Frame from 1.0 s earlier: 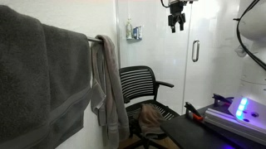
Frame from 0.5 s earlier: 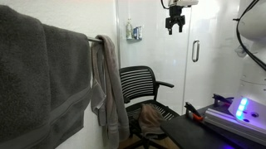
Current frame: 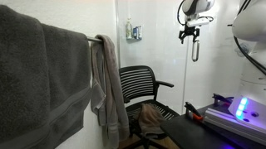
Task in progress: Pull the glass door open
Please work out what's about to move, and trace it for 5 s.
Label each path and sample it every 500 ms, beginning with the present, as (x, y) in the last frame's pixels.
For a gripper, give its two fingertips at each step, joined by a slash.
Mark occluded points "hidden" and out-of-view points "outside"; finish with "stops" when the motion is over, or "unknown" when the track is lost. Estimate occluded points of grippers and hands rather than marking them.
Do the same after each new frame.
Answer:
glass shower door with metal handle: (217, 60) (217, 60) (217, 60) (217, 60) (217, 60) (217, 60) (217, 60) (217, 60) (218, 60) (220, 61) (224, 62)
gripper: (193, 42)/(183, 44) (193, 42)/(183, 43) (204, 39)/(193, 39) (206, 38)/(196, 39) (207, 39)/(197, 42) (207, 40)/(197, 42) (200, 44)/(194, 45) (200, 44)/(197, 45) (202, 44)/(199, 45) (208, 43)/(206, 44) (215, 43)/(212, 44)

